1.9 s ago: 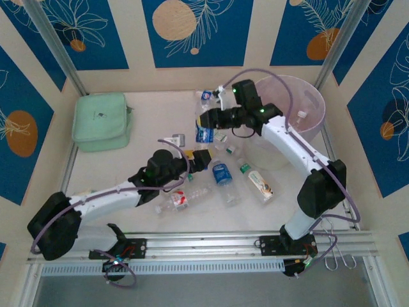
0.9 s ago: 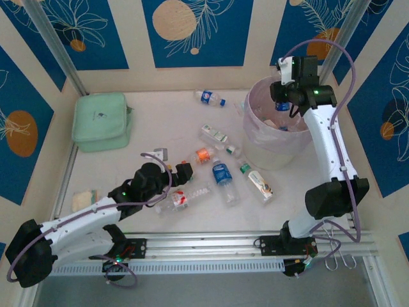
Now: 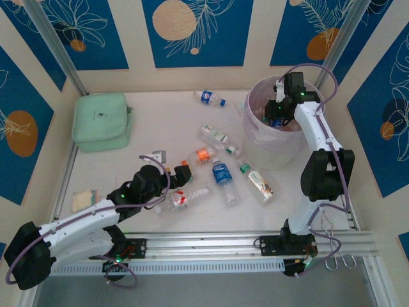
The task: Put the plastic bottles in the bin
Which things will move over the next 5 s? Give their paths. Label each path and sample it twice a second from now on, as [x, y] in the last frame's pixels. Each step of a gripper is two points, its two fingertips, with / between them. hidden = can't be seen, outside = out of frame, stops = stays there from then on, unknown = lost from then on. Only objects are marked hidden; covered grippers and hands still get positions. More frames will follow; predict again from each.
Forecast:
robot's left gripper: [169, 169]/[188, 167] [168, 169]/[187, 167] [170, 164]/[189, 160] [164, 164]/[185, 160] [164, 169]/[185, 167] [162, 173]/[183, 172] [158, 176]/[179, 175] [153, 177]/[175, 174] [152, 173]/[174, 170] [165, 126]/[187, 125] [187, 103]/[204, 104]
robot's right gripper: [269, 115]/[277, 115] [268, 113]/[283, 113] [271, 106]/[295, 107] [258, 92]/[285, 86] [194, 101]/[211, 86] [197, 102]/[213, 89] [202, 108]/[216, 96] [206, 104]/[218, 95] [209, 109]/[215, 105] [207, 100]/[220, 93] [214, 99]/[231, 90]

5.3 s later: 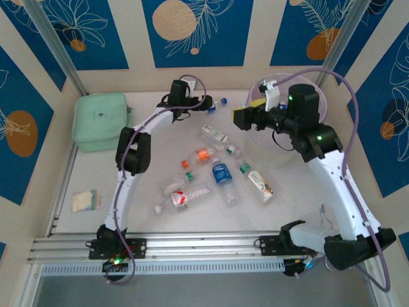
small Pepsi bottle with blue cap: [212, 107] [211, 106] [210, 105] [204, 98] [202, 105] [201, 112] [202, 116] [257, 92] [290, 90] [281, 106] [274, 107]
robot's left gripper: [194, 101]/[210, 101] [194, 107]/[210, 107] [197, 110]/[207, 110] [189, 106]/[198, 106] [183, 123]/[191, 123] [188, 133]/[196, 133] [188, 132]/[198, 132] [176, 151]/[194, 150] [165, 169]/[186, 169] stops
robot's right gripper: [234, 111]/[251, 104] [261, 109]/[277, 108] [265, 112]/[279, 112] [261, 112]/[273, 114] [222, 105]/[234, 109] [204, 109]/[213, 111] [209, 106]/[214, 106] [267, 64]/[277, 63] [302, 86]/[314, 86] [287, 95]/[295, 98] [280, 97]/[286, 101]

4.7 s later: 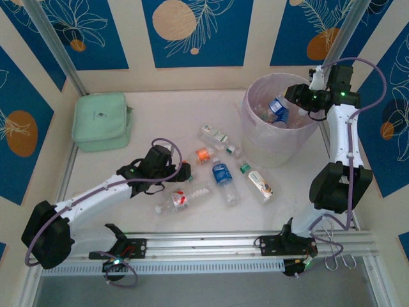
large clear bottle with dark blue label: [280, 114] [274, 114] [273, 115] [272, 114] [271, 114] [271, 114] [271, 114] [271, 114] hidden hidden [270, 114]
small Pepsi bottle with blue cap: [277, 106] [272, 107] [279, 107] [282, 112] [286, 116] [286, 116] [286, 116] [286, 116] [286, 116] hidden [286, 121]
clear bottle with red label: [185, 199] [185, 199] [185, 199] [185, 199] [185, 199] hidden [194, 162] [197, 155] [205, 135] [241, 98] [281, 87]
robot's left gripper: [165, 169]/[187, 169] [166, 170]/[188, 171] [171, 168]/[193, 170] [174, 190]/[195, 199] [171, 191]/[190, 200] [173, 191]/[185, 197] [183, 168]/[197, 173] [186, 153]/[200, 157] [187, 148]/[206, 154] [174, 153]/[198, 159] [172, 160]/[196, 166]
robot's right gripper: [285, 96]/[292, 99] [277, 98]/[288, 103] [275, 89]/[299, 92] [263, 105]/[284, 106] [258, 114]/[279, 112] [257, 118]/[277, 116] [231, 132]/[246, 121] [209, 137]/[224, 130] [211, 131]/[217, 128] [259, 80]/[272, 75] [280, 82]/[295, 79]

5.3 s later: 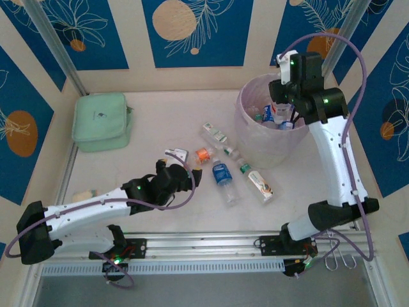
clear bottle with red label: [281, 106] [281, 109] [281, 112] stops
clear bottle with green neck band: [178, 183] [178, 183] [178, 183] [178, 183] [176, 182] [172, 181] [166, 181] [168, 169] [181, 144] [196, 139] [203, 128]
robot's left gripper: [172, 162]/[196, 168] [170, 162]/[194, 168] [170, 163]/[194, 168] [170, 163]/[194, 168] [160, 166]/[182, 175] [164, 172]/[182, 184] [162, 179]/[173, 187] [163, 171]/[175, 178] [173, 142]/[184, 146] [195, 136]/[204, 140] [196, 135]/[205, 139]
robot's right gripper: [278, 87]/[292, 83] [272, 90]/[284, 88] [265, 97]/[281, 94] [265, 97]/[290, 94] [254, 105]/[276, 102] [258, 109]/[276, 107] [255, 106]/[270, 106] [234, 118]/[246, 115] [203, 135]/[210, 131] [196, 131]/[203, 126] [197, 127]/[201, 125]

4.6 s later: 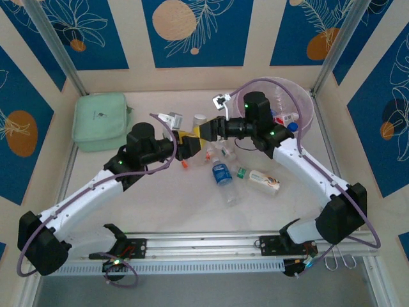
large clear bottle with dark blue label: [267, 118] hidden hidden [266, 118] [260, 117] [255, 116] stops
small Pepsi bottle with blue cap: [288, 128] hidden hidden [286, 128] [282, 126] [279, 124] [275, 123] [277, 122] stops
clear bottle with red label: [281, 113] [281, 113] [281, 113] [279, 113] [272, 111] [267, 111] [267, 111] [268, 108] stops
clear bottle with green neck band: [199, 138] [204, 125] [272, 97] [307, 88] [298, 90] [276, 90] [260, 91] [253, 97] [250, 101] [251, 106] [253, 113]
translucent bin with pink liner: [271, 122] [271, 122] [271, 122] [271, 122] [267, 121] [262, 120] stops
robot's left gripper: [196, 136]/[204, 140] [195, 136]/[206, 141] [188, 143]/[201, 149] [185, 154]/[199, 157] [187, 154]/[201, 157] [187, 155]/[201, 157] [185, 156]/[200, 158] [181, 159]/[198, 162] [184, 153]/[203, 158] [190, 146]/[206, 154] [189, 155]/[201, 162]
robot's right gripper: [194, 130]/[201, 127] [201, 119]/[205, 117] [274, 73]/[285, 71] [306, 83]/[315, 84] [292, 86]/[301, 86] [274, 84]/[284, 82] [261, 86]/[270, 82] [243, 84]/[254, 83] [250, 89]/[260, 91] [245, 93]/[265, 94] [266, 89]/[290, 90]

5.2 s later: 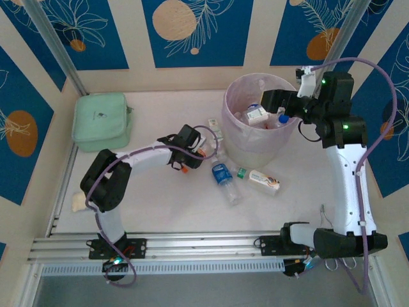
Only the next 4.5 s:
bottle with orange label and cap: [197, 157] [194, 140] [212, 97] [236, 67] hidden hidden hidden hidden hidden hidden
robot's left gripper: [190, 156]/[198, 161] [184, 147]/[193, 152] [198, 96]/[207, 101] [238, 73]/[246, 76] [233, 92]/[251, 100] [214, 108]/[234, 117] [180, 133]/[200, 131] [203, 135]/[220, 129] [207, 135]/[217, 130] [191, 118]/[201, 116]
robot's right gripper: [264, 96]/[285, 97] [258, 98]/[275, 99] [283, 92]/[305, 96] [288, 93]/[310, 99] [285, 93]/[305, 99] [251, 83]/[264, 84] [270, 83]/[283, 85] [277, 95]/[290, 97] [274, 99]/[287, 101] [270, 100]/[282, 102]

